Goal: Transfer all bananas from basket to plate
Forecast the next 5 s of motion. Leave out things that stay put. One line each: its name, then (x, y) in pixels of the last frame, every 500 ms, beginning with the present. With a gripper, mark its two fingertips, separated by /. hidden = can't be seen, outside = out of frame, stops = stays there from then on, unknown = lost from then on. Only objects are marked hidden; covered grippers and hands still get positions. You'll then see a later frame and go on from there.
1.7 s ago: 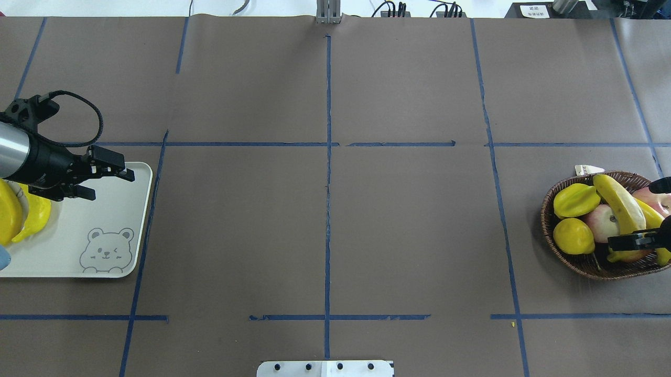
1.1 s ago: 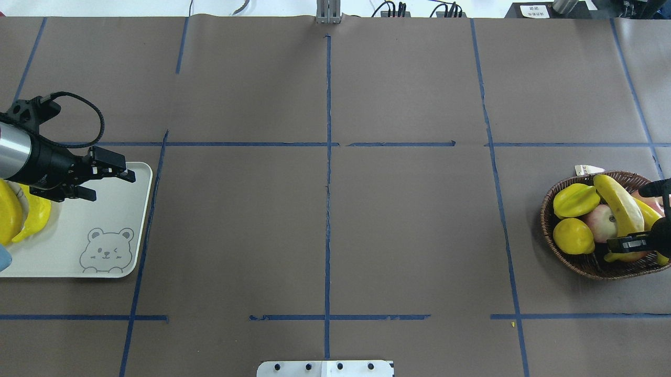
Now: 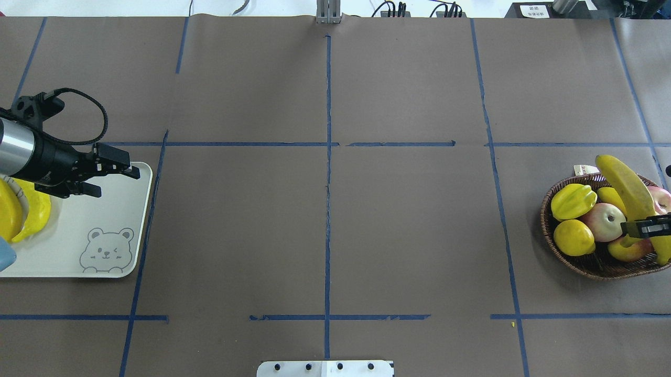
darker yellow banana: (632, 196) (577, 177) (523, 158) (443, 157) (345, 173) (306, 180) (287, 185) (287, 186) (287, 187) (288, 188) (276, 190)
robot's left gripper: (102, 193)/(138, 176) (117, 183)/(150, 167) (146, 167)/(178, 148) (176, 154)/(208, 127) (211, 151)/(241, 120) (238, 153)/(268, 118) (264, 172)/(295, 138) (283, 173)/(302, 152) (286, 171)/(300, 156) (286, 170)/(296, 158) (275, 171)/(286, 159)
robot's right gripper: (624, 227)/(642, 224) (587, 202)/(603, 198) (488, 178)/(502, 177) (401, 186)/(416, 187) (326, 204)/(342, 206) (283, 212)/(301, 215) (267, 215)/(286, 217) (267, 215)/(285, 217) (267, 217)/(285, 219) (259, 215)/(295, 219) (279, 210)/(322, 216)

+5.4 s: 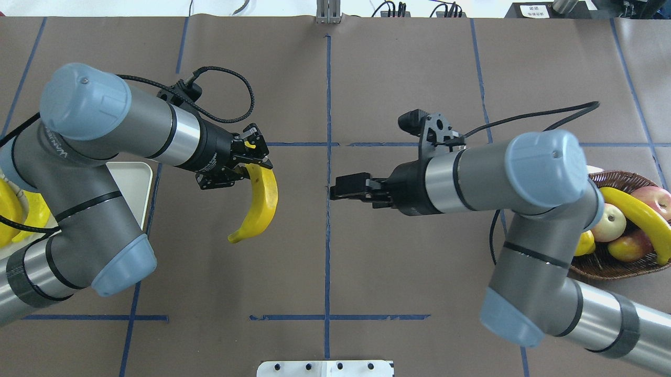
darker yellow banana: (259, 195) (190, 204) (105, 207) (54, 193) (49, 191) (47, 200) (52, 200) (57, 199) stops
robot's left gripper: (252, 177)/(264, 167) (203, 181)/(218, 173) (111, 181)/(129, 174) (50, 163)/(66, 154) (43, 166)/(58, 157) (43, 181)/(55, 171) (44, 184)/(55, 175) (43, 183)/(63, 166) (49, 174)/(87, 152) (119, 175)/(160, 159) (147, 185)/(188, 172)
robot's right gripper: (344, 191)/(382, 199) (405, 188)/(447, 195) (476, 193)/(525, 188) (502, 200)/(551, 189) (502, 199)/(552, 189) (503, 199)/(552, 188) (502, 199)/(551, 188) (502, 199)/(552, 188) (531, 200)/(580, 187) (599, 217)/(649, 198) (636, 232)/outside

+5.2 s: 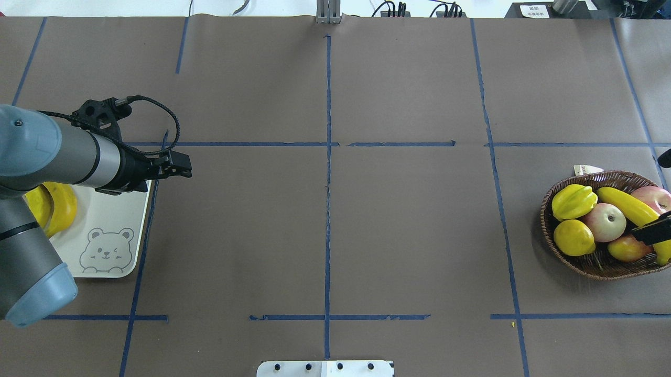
bright yellow banana: (643, 219) (643, 219) (643, 219) (643, 219) (643, 219) (642, 218) (642, 209) (616, 191) (572, 169) (525, 162) (414, 177)
robot's left gripper: (148, 186)/(188, 173) (148, 187)/(189, 174) (149, 187)/(190, 174) (150, 187)/(191, 174) (152, 190)/(192, 177) (152, 190)/(192, 177) (152, 190)/(192, 177) (158, 190)/(199, 177) (180, 187)/(220, 174) (210, 176)/(249, 158) (239, 174)/(275, 146)
robot's right gripper: (638, 235)/outside (651, 242)/outside (652, 240)/outside (646, 238)/outside (644, 239)/outside (643, 237)/(665, 224) (645, 230)/(659, 222) (634, 214)/(648, 206) (571, 182)/(585, 177) (480, 173)/(494, 170) (401, 190)/(414, 189)

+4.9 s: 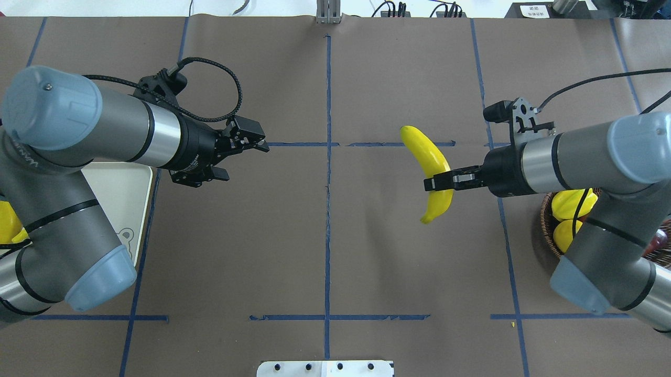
bright yellow banana: (433, 173) (355, 191) (339, 197) (332, 202) (323, 206) (300, 204) (253, 196) (165, 197) (99, 202) (93, 201) (86, 200)
robot's left gripper: (230, 174)/(267, 148) (271, 174)/(304, 141) (292, 178)/(323, 145) (301, 189)/(329, 159) (311, 183)/(324, 170) (295, 182)/(307, 170) (231, 169)/(242, 156) (155, 173)/(168, 163) (90, 178)/(105, 170) (66, 186)/(82, 180) (63, 177)/(85, 169)
robot's right gripper: (421, 186)/(434, 185) (343, 205)/(357, 205) (316, 218)/(331, 218) (315, 220)/(329, 219) (313, 219)/(334, 218) (322, 210)/(358, 210) (384, 175)/(420, 180) (471, 172)/(506, 170) (571, 171)/(607, 158) (648, 179)/outside (658, 181)/outside

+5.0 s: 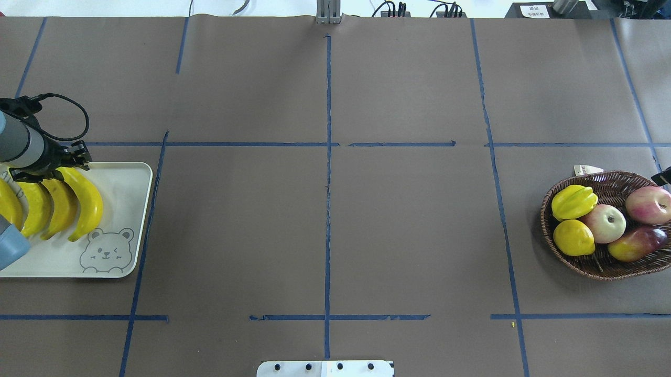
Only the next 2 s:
robot's left gripper: (63, 177)/(84, 168) (4, 160)/(48, 155) outside outside outside
robot's right gripper: (658, 181)/outside outside outside outside outside

